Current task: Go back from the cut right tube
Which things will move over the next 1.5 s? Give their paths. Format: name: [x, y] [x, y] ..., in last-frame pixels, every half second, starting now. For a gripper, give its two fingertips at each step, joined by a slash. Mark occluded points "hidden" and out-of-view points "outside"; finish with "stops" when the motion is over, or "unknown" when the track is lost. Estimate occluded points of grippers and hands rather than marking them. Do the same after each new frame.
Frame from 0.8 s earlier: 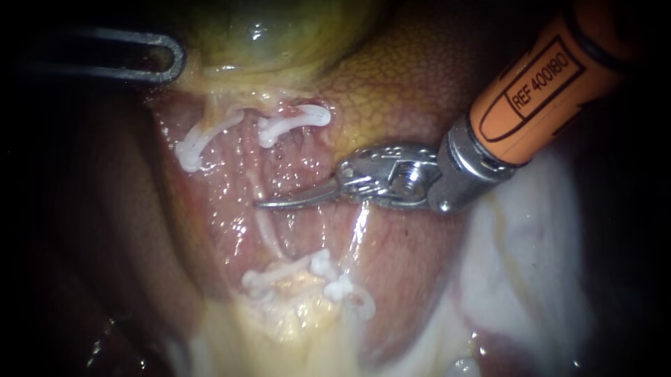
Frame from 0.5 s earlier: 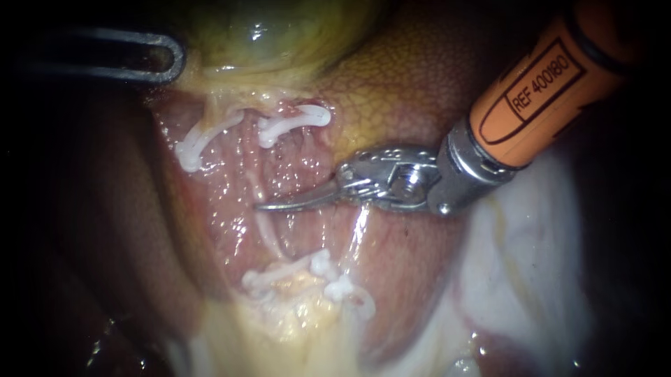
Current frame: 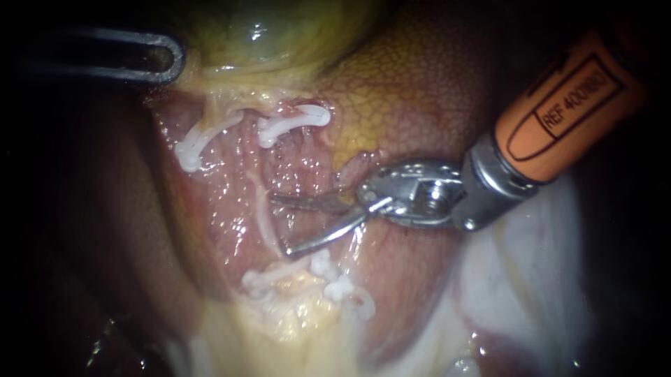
green gallbladder: [275, 38] [275, 38] [287, 46] [299, 55]
left gripper: [183, 58]/[180, 63] [183, 58]/[180, 63] [216, 68]/[213, 72] [249, 78]/[245, 82]
right gripper: [269, 197]/[287, 256] [359, 196]/[363, 267] [385, 192]/[388, 263] [412, 188]/[414, 258]

